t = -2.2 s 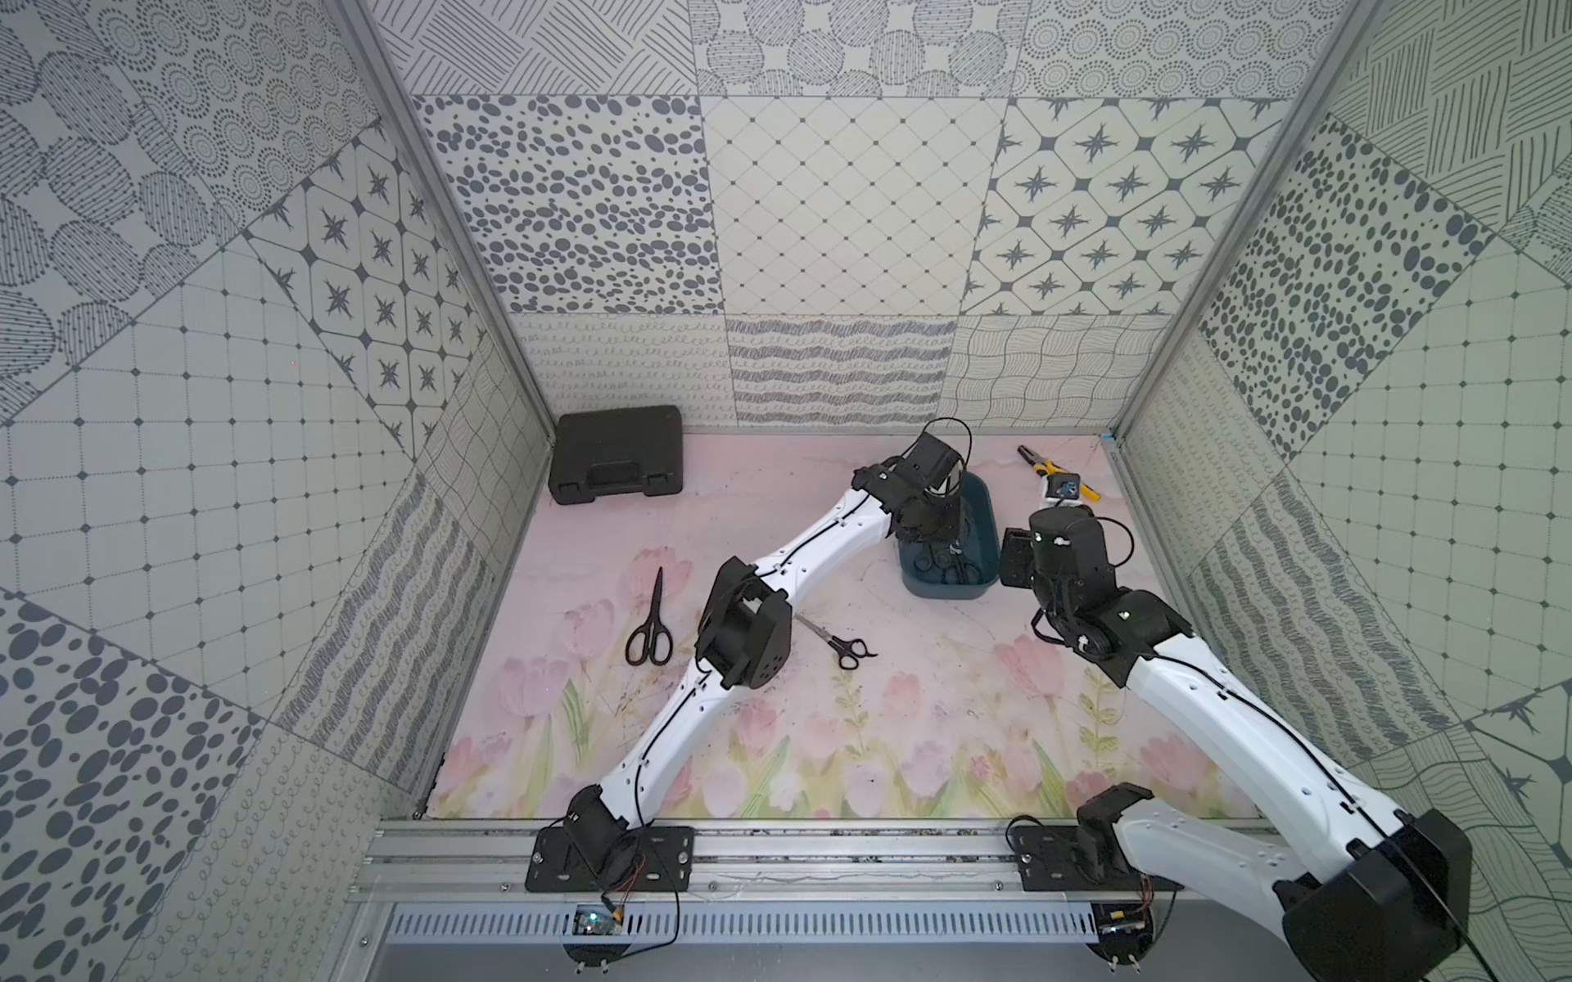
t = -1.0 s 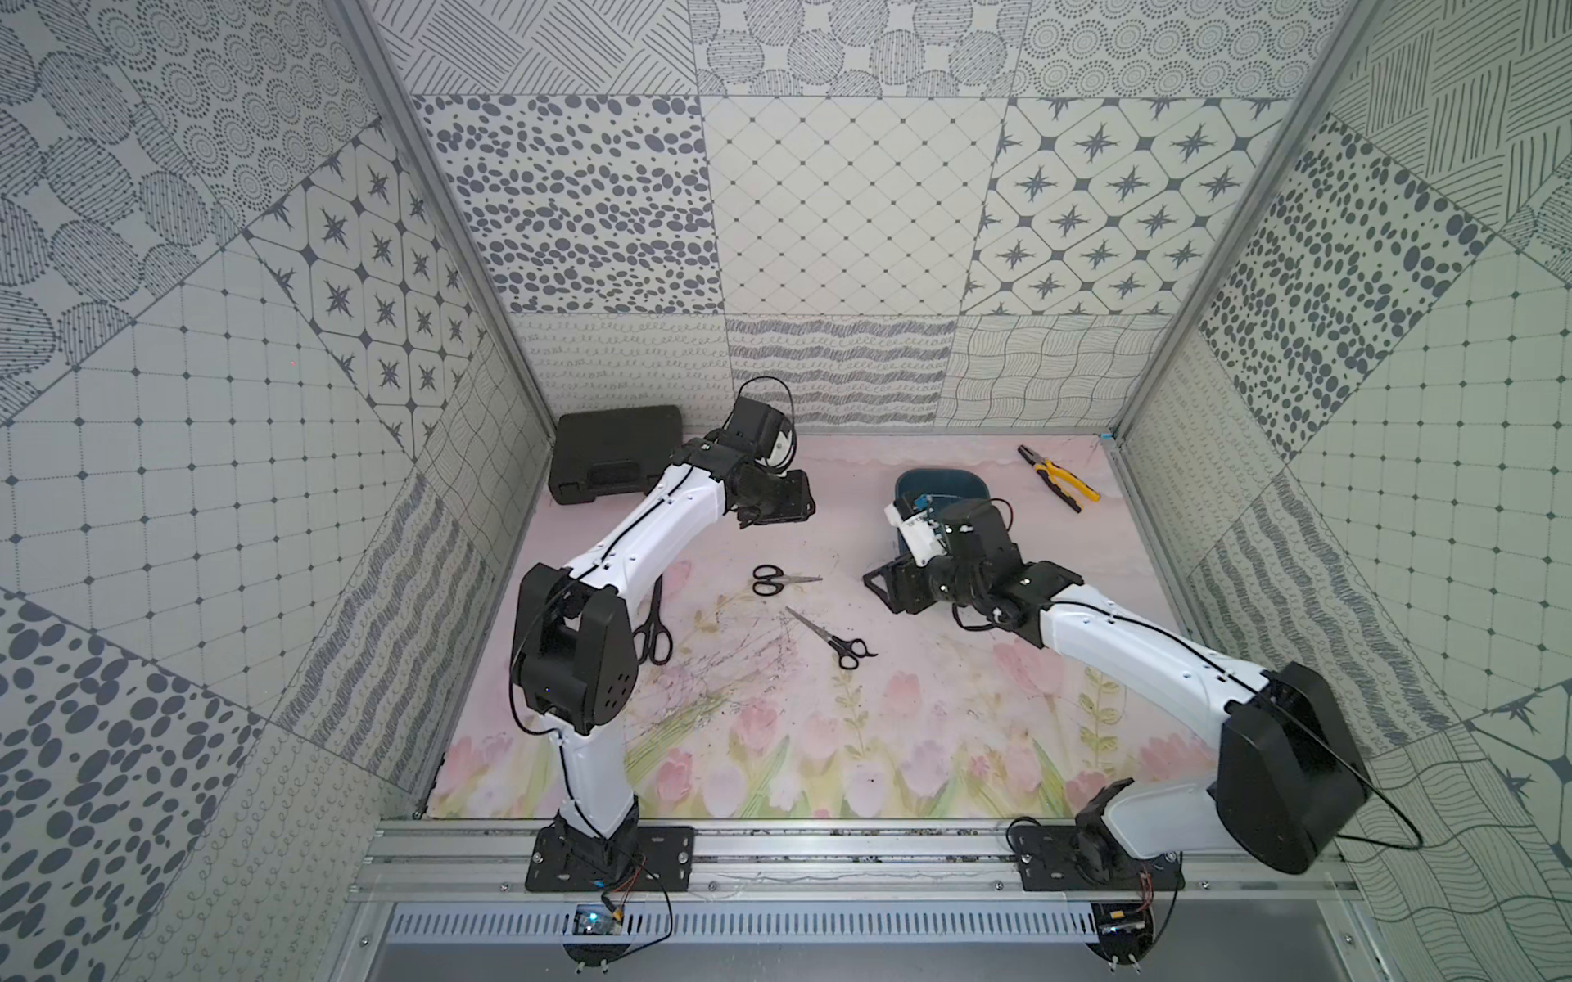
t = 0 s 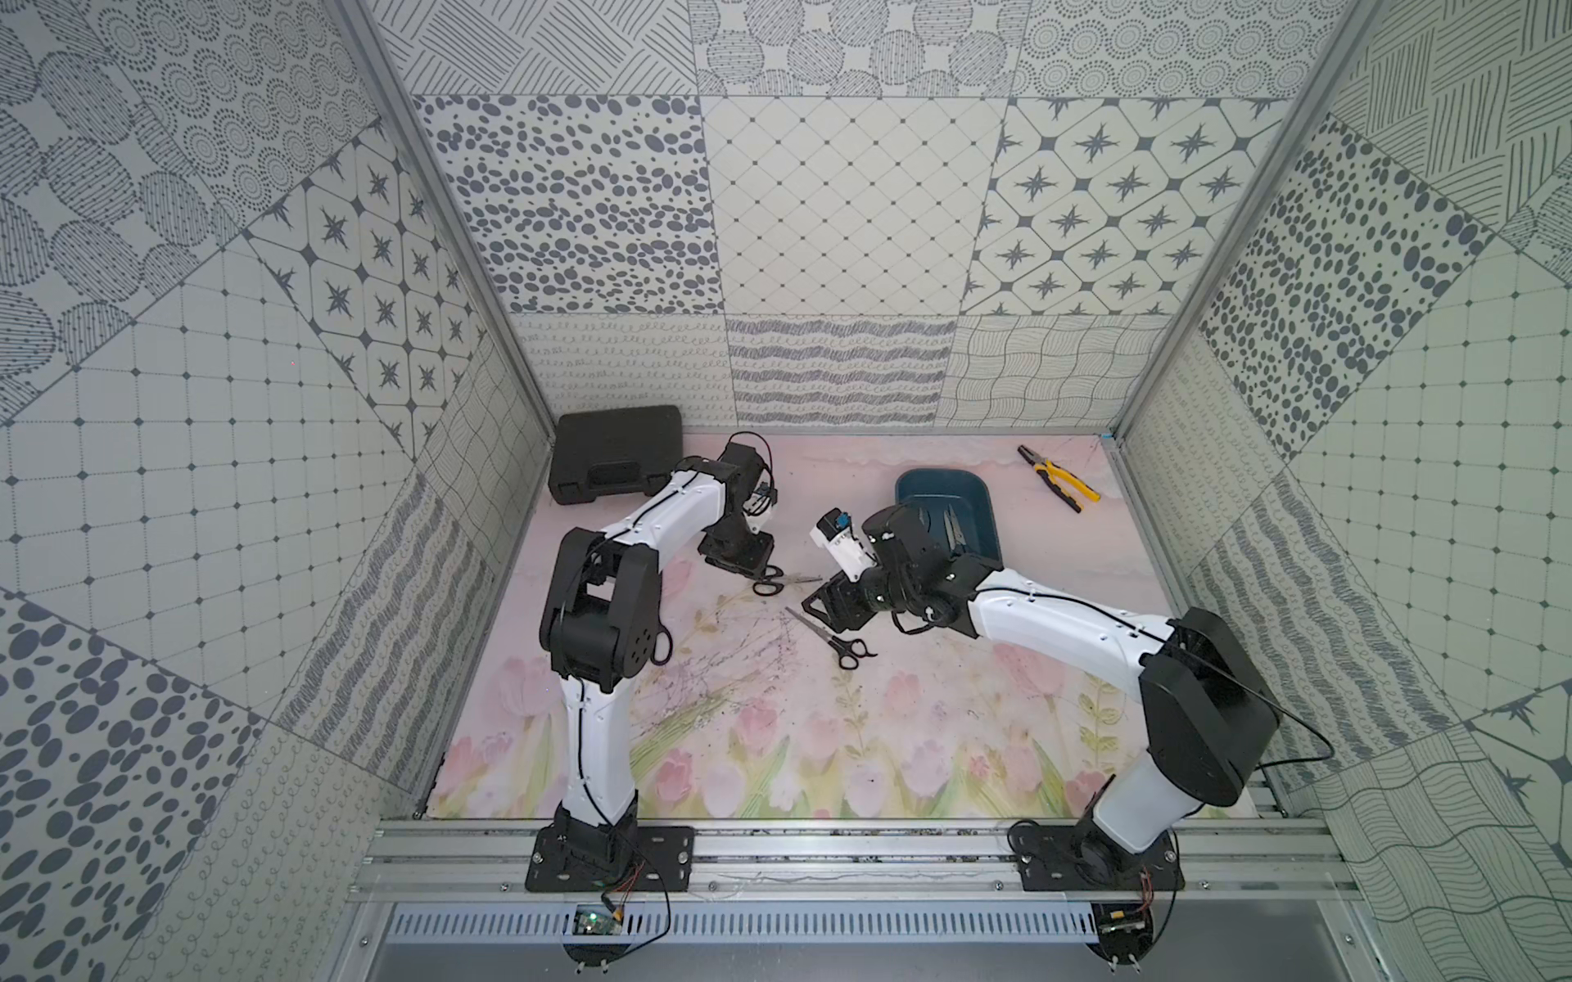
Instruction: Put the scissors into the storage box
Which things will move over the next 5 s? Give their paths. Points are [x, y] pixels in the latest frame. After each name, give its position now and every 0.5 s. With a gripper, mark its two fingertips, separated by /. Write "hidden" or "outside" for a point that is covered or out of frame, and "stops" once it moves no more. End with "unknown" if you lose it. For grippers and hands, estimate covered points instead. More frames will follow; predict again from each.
small black-handled scissors: [781, 579] [781, 579] [781, 583] [773, 592] [771, 592] [771, 592] [779, 565] [857, 506] [907, 532] [936, 552] hidden
robot's left gripper: [740, 571]/[765, 580] [763, 570]/[784, 582] [767, 586]/[784, 596] [761, 603]/[779, 611] [763, 608]/[777, 613] [763, 609]/[773, 613] [772, 578]/[782, 581] [855, 511]/[865, 513] [947, 545]/[956, 545] [943, 534]/[975, 532] [791, 503]/[822, 492]
robot's right gripper: [803, 607]/[830, 586] [812, 617]/[839, 596] [821, 614]/[850, 592] [827, 615]/[857, 591] [842, 609]/[873, 585] [853, 605]/[886, 582] [865, 593]/[900, 571] [950, 554]/[997, 547] [976, 556]/[1025, 554] [969, 565]/[1017, 561] [916, 506]/[954, 498]

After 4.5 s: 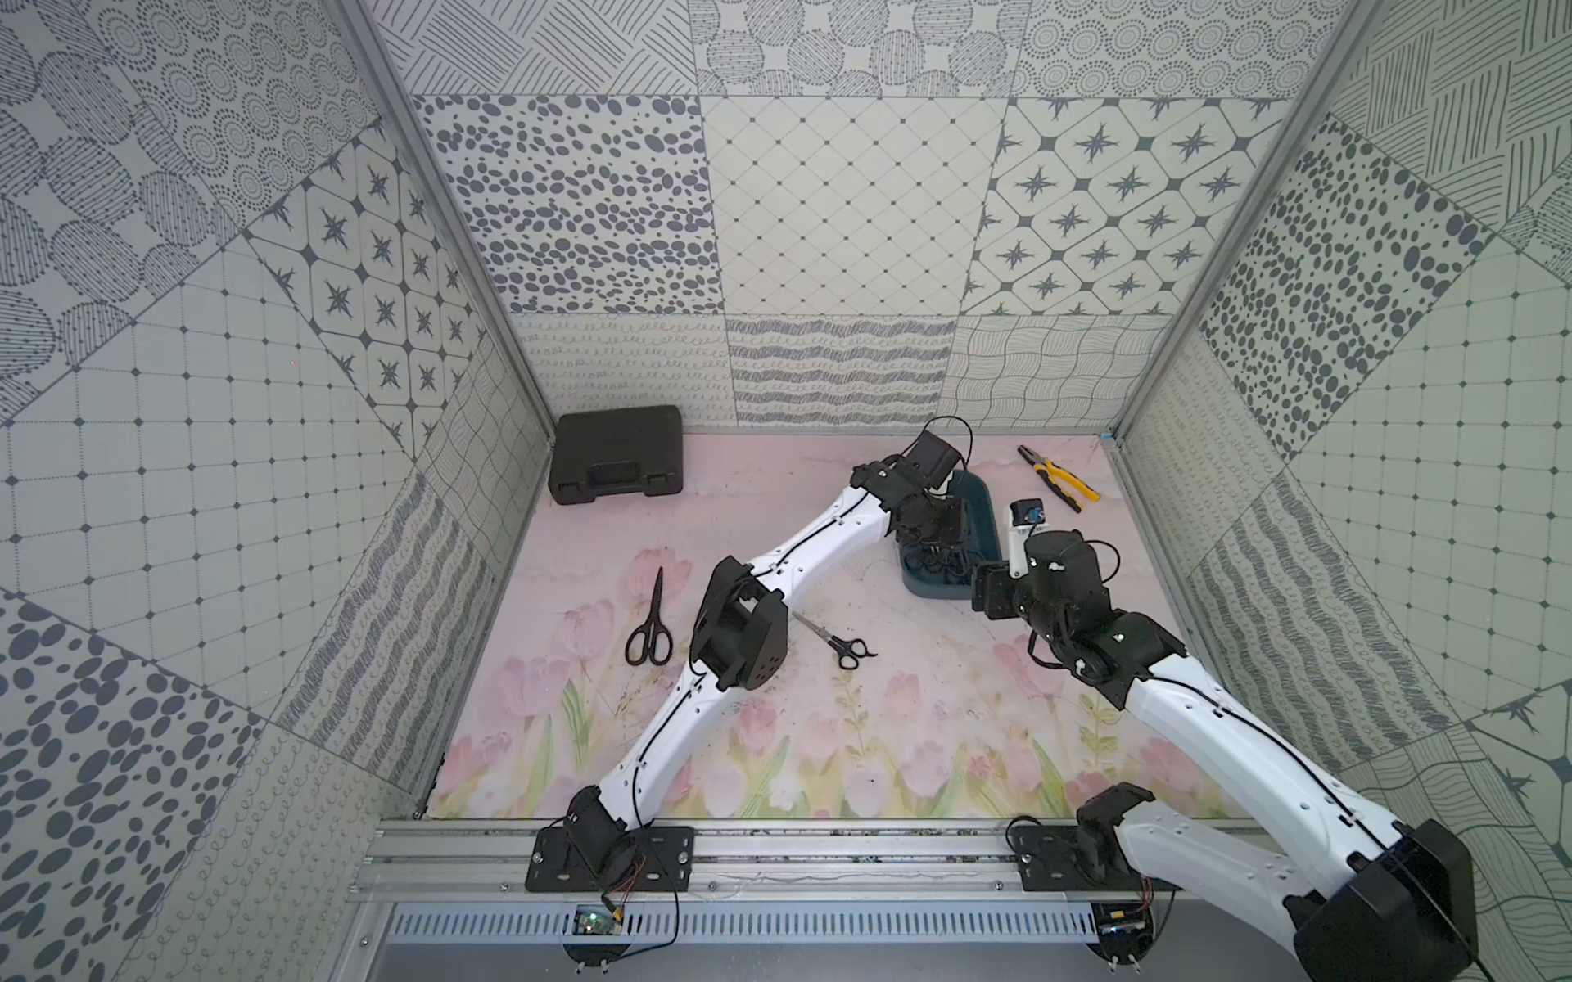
robot's left gripper: [944, 538]/[975, 537] [801, 501]/[832, 490] [689, 586]/[738, 574] [665, 650]/[717, 638] stops
robot's right gripper: [969, 565]/[1017, 561] [924, 508]/[963, 501] [851, 560]/[871, 543] [838, 635]/[853, 616] [847, 662]/[860, 647] [847, 658]/[858, 645] [853, 658]/[859, 651] [855, 656]/[858, 652] [849, 642]/[849, 641] [842, 644]/[852, 634] [852, 663]/[861, 654]

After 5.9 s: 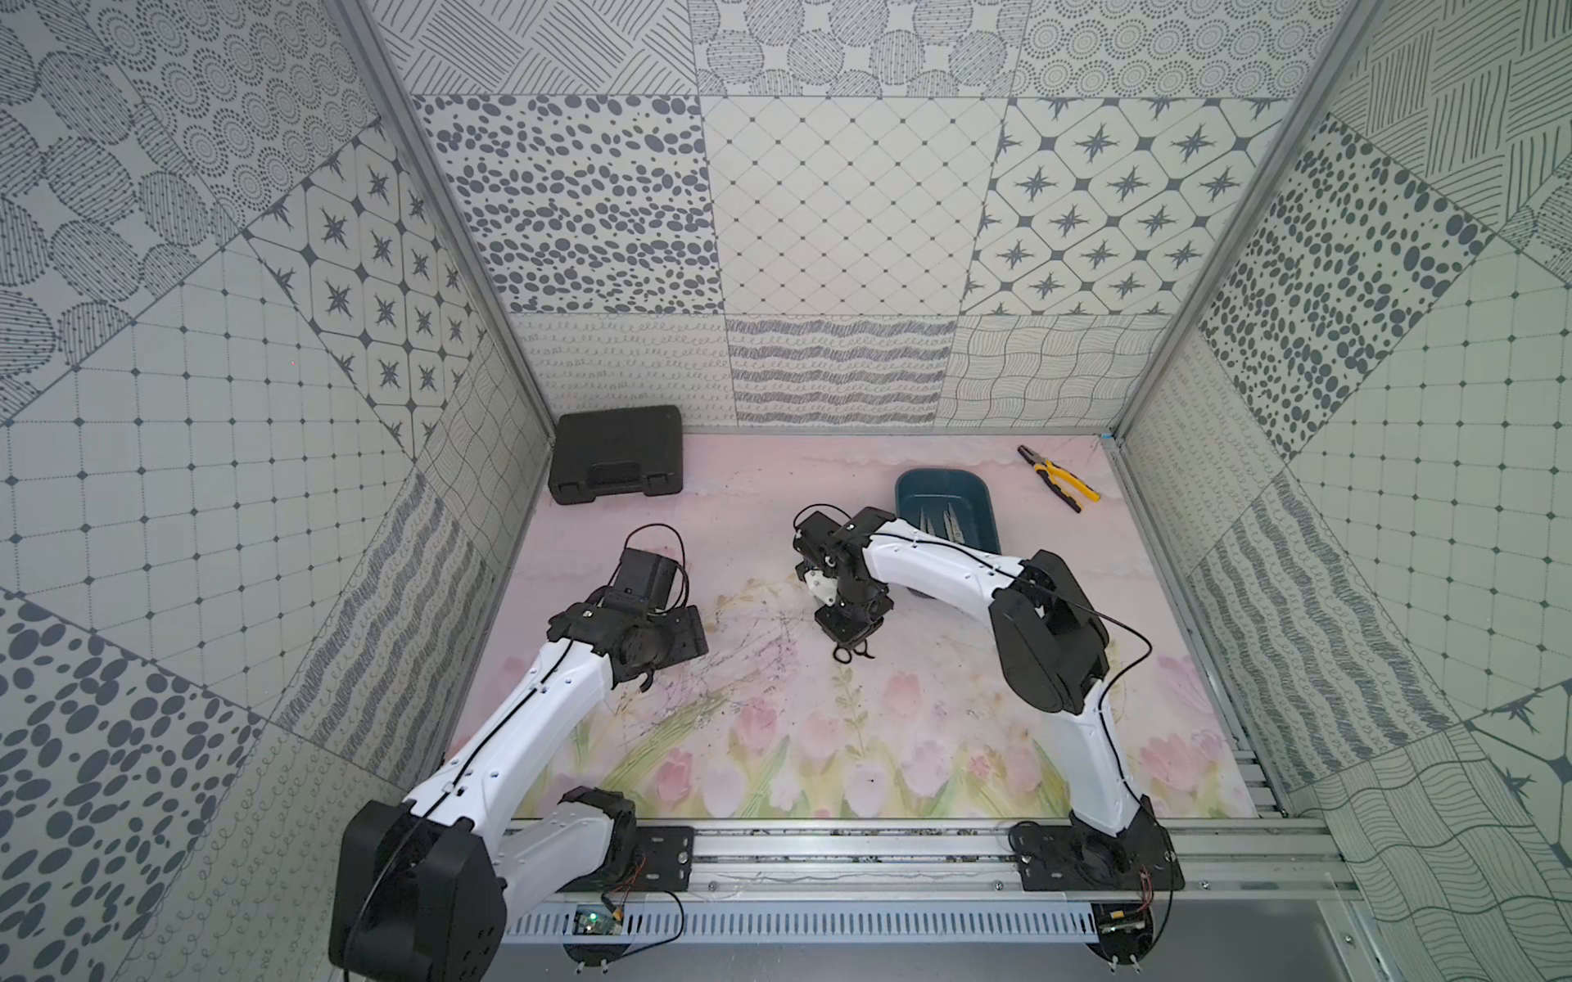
large all-black scissors: hidden [651, 624] [653, 621] [670, 597] [796, 496] [928, 496] [943, 533] hidden hidden hidden [953, 535]
robot's left gripper: [648, 653]/[697, 637] [630, 643]/[663, 633] [650, 648]/[664, 644] [654, 642]/[666, 639] [801, 498]/[813, 498] [953, 495]/[964, 493] [953, 529]/[990, 517] [928, 465]/[976, 453] [750, 575]/[790, 569] [708, 672]/[757, 665] [713, 687]/[765, 692]
robot's right gripper: [845, 648]/[852, 642] [807, 608]/[827, 594] [825, 611]/[846, 596] [850, 591]/[874, 575] [948, 527]/[983, 523] [983, 544]/[1020, 545] [985, 546]/[1023, 547] [947, 554]/[984, 553] [854, 626]/[878, 618] [846, 642]/[866, 631] [848, 647]/[868, 635]

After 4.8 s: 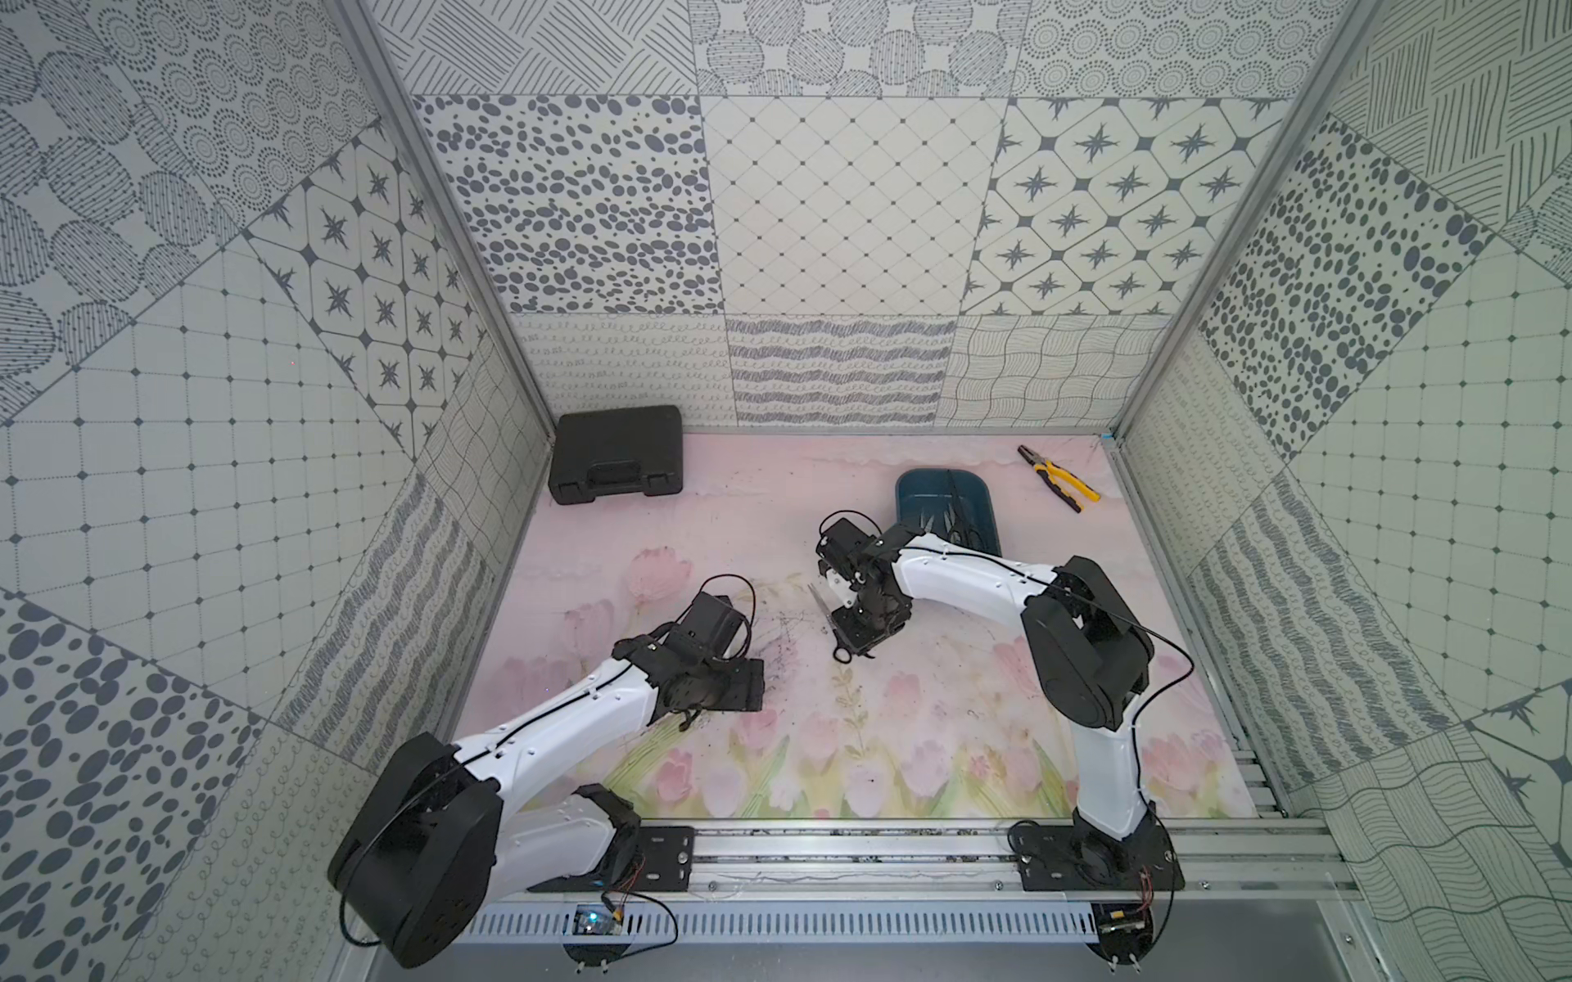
slim scissors with long silver blades: [840, 631] [840, 631] [840, 631] [840, 628] [840, 628] [837, 628] [835, 630] [835, 630] [833, 626] [831, 620] [845, 587]
robot's right gripper: [850, 651]/[870, 639] [845, 652]/[864, 640] [843, 651]/[860, 641] [845, 659]/[858, 650] [848, 655]/[852, 653] [844, 654]/[848, 651] [844, 646]/[845, 645] [839, 649]/[849, 643] [837, 654]/[847, 647] [842, 650]/[845, 648] [837, 612]/[840, 610]

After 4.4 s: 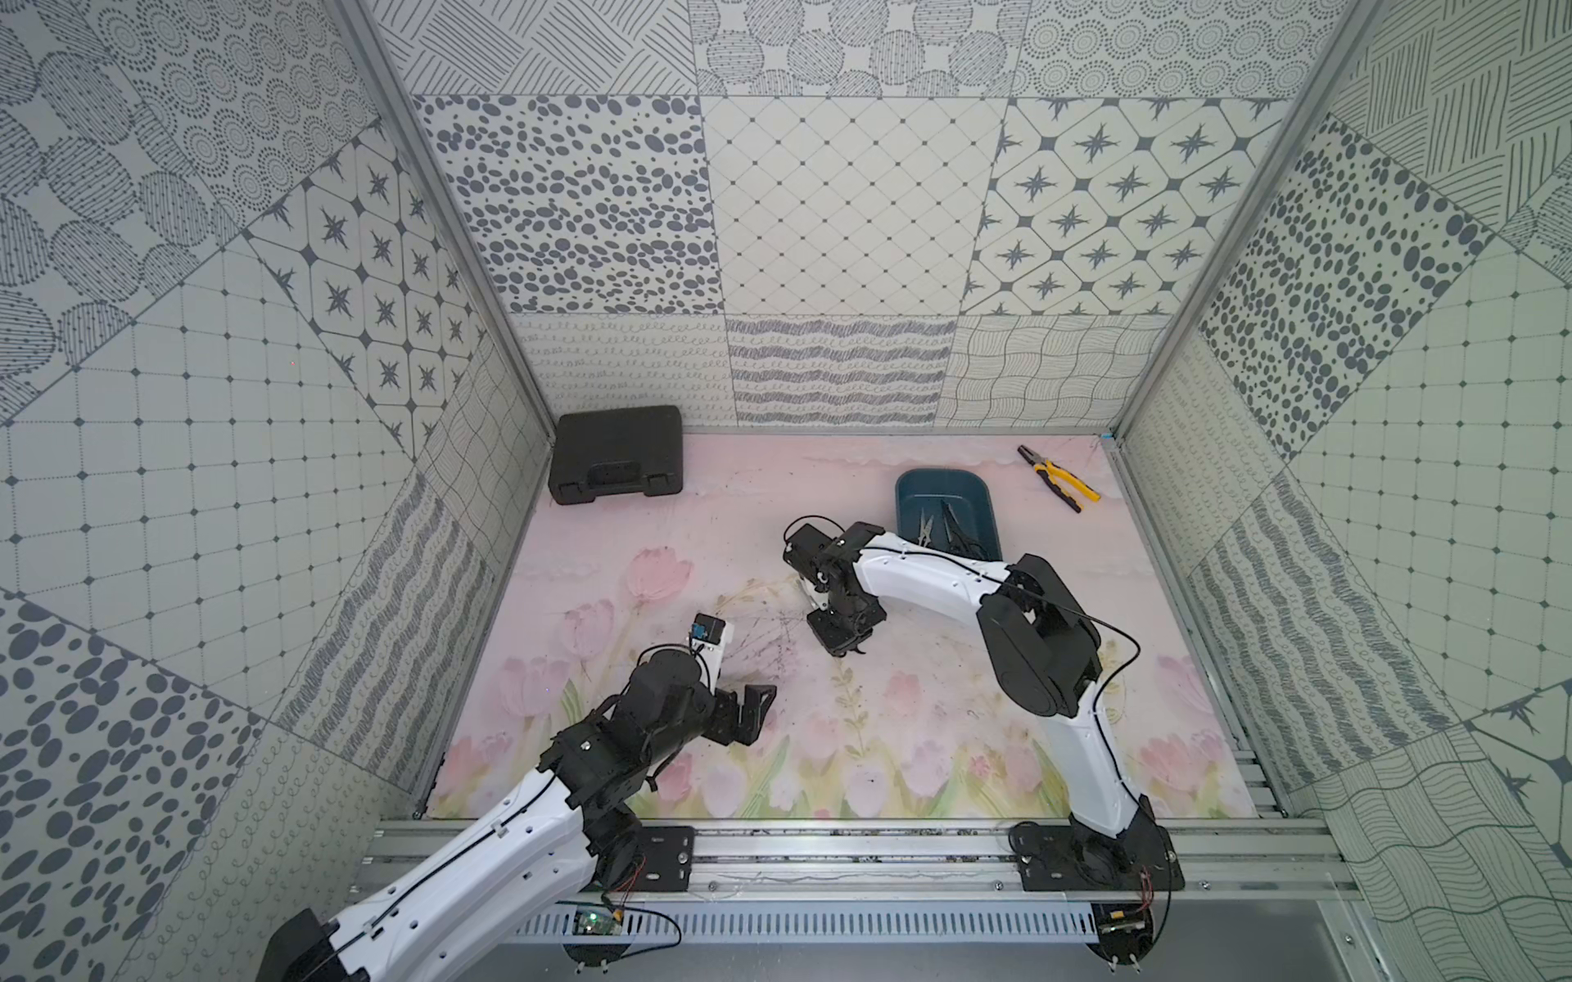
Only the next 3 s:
slim scissors with long silver blades: [833, 624] [825, 604] [926, 518] [936, 528] stops
robot's left gripper: [718, 671]/[773, 689] [718, 670]/[773, 689] [717, 670]/[772, 688] [760, 621]/[813, 649] [668, 566]/[735, 579] [609, 619]/[674, 612] [627, 581]/[687, 576]
robot's right gripper: [842, 651]/[845, 649] [835, 626]/[838, 624] [922, 536]/[925, 535] [944, 547]/[951, 546] [975, 513]/[1018, 507] [1028, 565]/[1075, 570] [1012, 559]/[1069, 565]

